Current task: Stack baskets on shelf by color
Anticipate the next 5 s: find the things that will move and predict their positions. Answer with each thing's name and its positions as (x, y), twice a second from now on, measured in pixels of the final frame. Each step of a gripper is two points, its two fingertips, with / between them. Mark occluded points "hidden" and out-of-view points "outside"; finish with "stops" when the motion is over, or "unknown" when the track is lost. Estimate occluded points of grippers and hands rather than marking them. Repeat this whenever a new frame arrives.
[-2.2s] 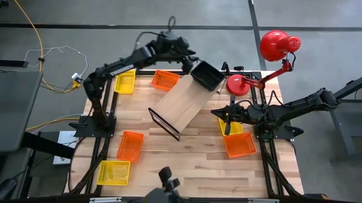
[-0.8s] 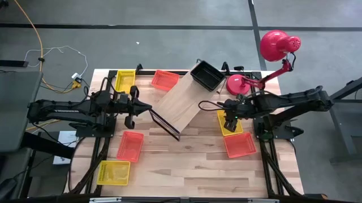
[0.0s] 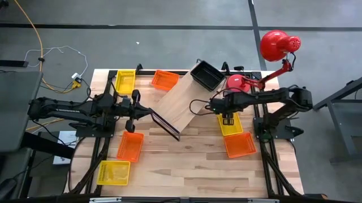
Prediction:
yellow plastic basket: (230, 124) (230, 123) (231, 121) (219, 122) (204, 113) (200, 102) (195, 100) (190, 99) (189, 99) (188, 96) (188, 95)
robot's right gripper: (225, 112)/(225, 105) (226, 110)/(225, 107) (231, 106)/(231, 106) (217, 110)/(217, 110) (196, 94)/(196, 94) (192, 88)/(192, 88) (183, 88)/(182, 87) (183, 85)/(181, 82) (197, 93)/(197, 92) (204, 120)/(204, 119) (201, 108)/(201, 108)

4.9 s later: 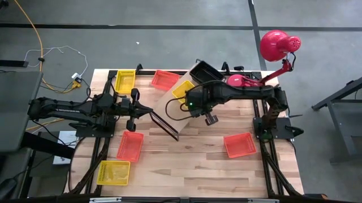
yellow plastic basket: (125, 81) (125, 81) (125, 81) (125, 81) (125, 81) (125, 81) (124, 83) (135, 80) (154, 74) (178, 77) (192, 86)
robot's left gripper: (153, 110)/(153, 110) (153, 110)/(153, 110) (148, 94)/(148, 94) (134, 88)/(136, 91) (126, 87)/(129, 93) (126, 90)/(129, 96) (128, 93)/(128, 93) (135, 88)/(135, 88) (145, 86)/(145, 86) (164, 83)/(164, 83) (179, 92)/(179, 92)
robot's right gripper: (200, 109)/(200, 109) (206, 105)/(206, 105) stops

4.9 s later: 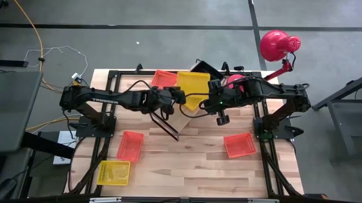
yellow plastic basket: (189, 94) (190, 97) (189, 97) (187, 98) (186, 101) (187, 102) (187, 102) (187, 102) (188, 101) (188, 99) (189, 97)
yellow plastic basket: (193, 85) (190, 87) (187, 87) (184, 95) (185, 100) (187, 102) (187, 102) (187, 102) (188, 101) (188, 99) (189, 97)
robot's left gripper: (180, 88)/(180, 88) (177, 90)/(177, 90) (174, 92)/(174, 92) (170, 99)/(170, 99) (172, 101)/(171, 101) (175, 102)/(171, 101) (170, 86)/(167, 89) (164, 109)/(164, 109) (172, 109)/(172, 109) (174, 96)/(174, 96) (167, 88)/(167, 88)
robot's right gripper: (206, 104)/(206, 104) (205, 104)/(205, 104) (201, 97)/(201, 97) (201, 93)/(201, 93) (202, 92)/(202, 92) (202, 92)/(202, 92) (202, 92)/(202, 92) (202, 92)/(202, 92) (202, 92)/(202, 92) (202, 92)/(202, 92) (201, 104)/(201, 104)

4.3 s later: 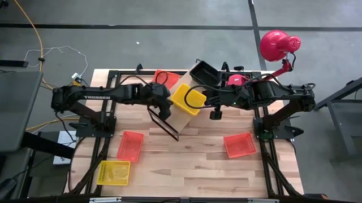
robot's left gripper: (173, 102)/(173, 102) (172, 93)/(172, 93) (161, 91)/(161, 91) (152, 99)/(152, 99) (153, 103)/(153, 103) (152, 112)/(152, 113) (151, 116)/(151, 118) (154, 127)/(153, 128) (156, 125)/(156, 126) stops
robot's right gripper: (202, 92)/(202, 92) (202, 93)/(202, 93) (190, 113)/(190, 113) (183, 114)/(183, 114) (188, 107)/(188, 107) (202, 114)/(202, 114) (213, 120)/(213, 120) (222, 137)/(222, 137) (242, 141)/(242, 141) (248, 142)/(253, 140) (248, 142)/(255, 140)

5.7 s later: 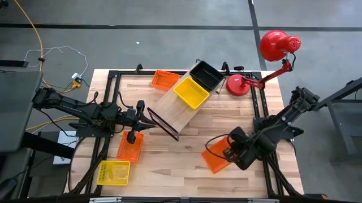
orange plastic basket: (221, 155) (203, 135) (196, 124) (191, 117) (187, 116) (185, 116) (185, 115) (186, 113) (184, 111) (182, 109) (178, 108)
robot's left gripper: (156, 125)/(156, 126) (156, 125)/(156, 126) (156, 125)/(156, 126) (156, 124)/(156, 126) (156, 124)/(155, 125) (158, 118)/(158, 119) (166, 110)/(167, 117) (167, 106)/(171, 114) (168, 104)/(172, 109) (168, 107)/(168, 107) (167, 106)/(167, 106)
robot's right gripper: (230, 145)/(230, 145) (214, 128)/(214, 128) (208, 119)/(208, 119) (204, 111)/(204, 111) (198, 112)/(198, 112) (197, 112)/(197, 112) (197, 111)/(197, 111) (198, 109)/(198, 109) (198, 109)/(198, 109) (195, 111)/(195, 111) (192, 115)/(198, 111)

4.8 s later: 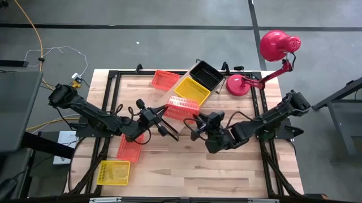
orange plastic basket: (182, 109) (174, 108) (169, 109) (172, 109) (174, 113) stops
robot's left gripper: (168, 106)/(168, 107) (161, 102)/(161, 102) (159, 102)/(159, 102) (164, 94)/(164, 94) (166, 101)/(166, 101) (165, 102)/(166, 103) (159, 85)/(162, 89) (145, 71)/(149, 73) (148, 76)/(152, 78) (151, 78)/(155, 79) (151, 79)/(155, 80)
robot's right gripper: (193, 113)/(195, 112) (195, 117)/(203, 110) (202, 119)/(210, 111) (203, 120)/(210, 112) stops

